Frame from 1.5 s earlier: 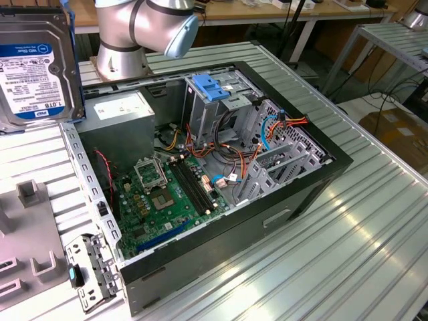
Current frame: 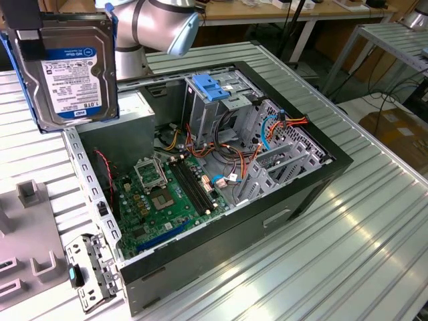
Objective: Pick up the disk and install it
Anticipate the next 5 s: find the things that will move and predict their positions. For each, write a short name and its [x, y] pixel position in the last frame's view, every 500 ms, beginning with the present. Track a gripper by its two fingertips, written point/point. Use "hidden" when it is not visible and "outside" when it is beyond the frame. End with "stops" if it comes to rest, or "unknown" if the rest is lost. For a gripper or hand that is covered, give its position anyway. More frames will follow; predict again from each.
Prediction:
hard disk in blue caddy: [65, 72] [78, 71] [91, 70] [104, 70] [118, 68] [131, 67] [140, 66] [142, 66] [144, 67] [146, 68] [148, 69]
gripper: [31, 48]/[35, 60] [46, 47]/[51, 60] [63, 47]/[68, 59] [78, 46]/[84, 58] [93, 45]/[99, 56] [107, 43]/[114, 55] [118, 42]/[125, 53] [121, 42]/[128, 53] [121, 42]/[128, 53] [122, 43]/[129, 54] [123, 45]/[131, 56]

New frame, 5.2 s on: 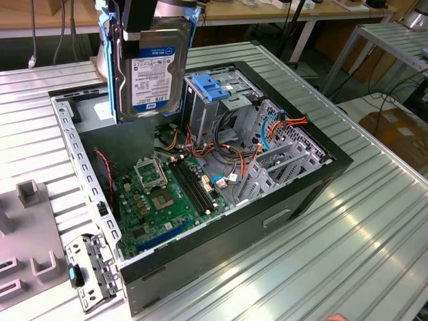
hard disk in blue caddy: [149, 70] [153, 73] [157, 77] [161, 81] [168, 83] [176, 84] [184, 84] [191, 87] [198, 90] [204, 93] [211, 96]
gripper: [124, 46]/[132, 57] [127, 50]/[135, 62] [132, 57]/[140, 69] [135, 60]/[143, 72] [139, 63]/[148, 75] [149, 64]/[158, 76] [161, 63]/[170, 75] [171, 62]/[181, 74] [177, 68]/[187, 80] [182, 73]/[192, 86] [187, 76]/[197, 89]

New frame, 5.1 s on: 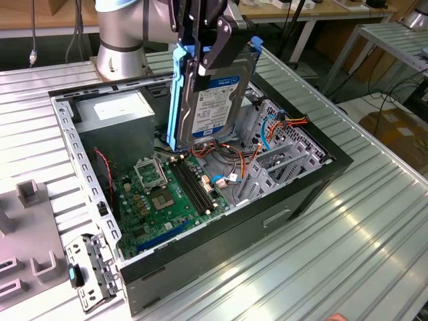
hard disk in blue caddy: [213, 96] [225, 95] [236, 93] [246, 92] [254, 97] [262, 102] [272, 103] [282, 104] [290, 109] [295, 112] [297, 115]
gripper: [188, 76]/[199, 89] [204, 74]/[215, 87] [217, 72]/[228, 84] [229, 70]/[240, 82] [235, 74]/[247, 85] [246, 81]/[258, 94] [258, 84]/[270, 96] [271, 86]/[283, 97] [283, 89]/[296, 101] [287, 93]/[300, 105] [289, 95]/[301, 107]

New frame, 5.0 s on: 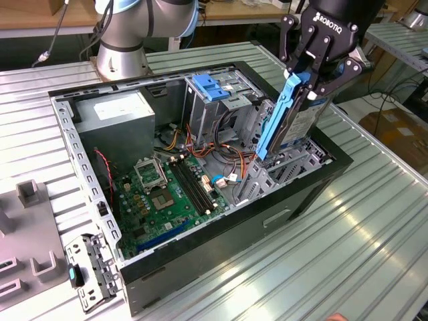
hard disk in blue caddy: [297, 115] [298, 116] [298, 117] [297, 118] [296, 120] [296, 121] [295, 122] [295, 123] [296, 123] stops
gripper: [289, 95]/[301, 107] [290, 97]/[302, 109] [290, 98]/[302, 109] [290, 98]/[302, 110] [288, 101]/[300, 112] [287, 103]/[299, 114] [287, 104]/[299, 116] stops

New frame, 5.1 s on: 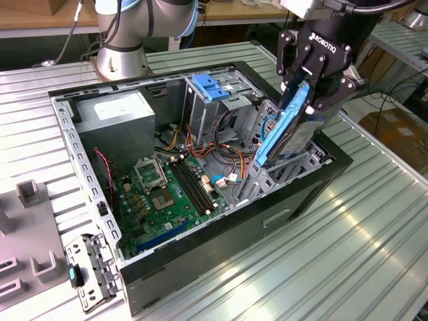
hard disk in blue caddy: [299, 125] [299, 126] [300, 127] [300, 128] [301, 128] [303, 131] [306, 136] stops
gripper: [287, 108]/[299, 119] [285, 106]/[301, 120] [289, 98]/[305, 113] [293, 91]/[309, 106] [294, 89]/[310, 103] [297, 82]/[314, 96] [298, 81]/[315, 96] stops

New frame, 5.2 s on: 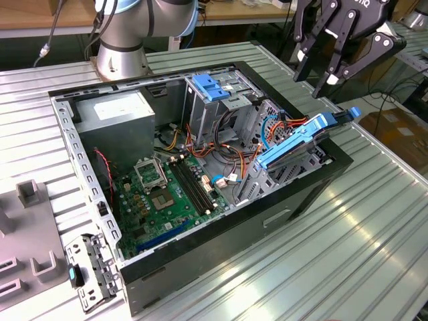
gripper: [301, 80]/[319, 95] [303, 73]/[334, 98] [310, 74]/[349, 106] [311, 74]/[348, 108] [313, 75]/[347, 110] [317, 84]/[352, 120] [319, 90]/[353, 127] [319, 91]/[351, 128] [318, 93]/[348, 130] [316, 92]/[344, 130] [315, 96]/[343, 134]

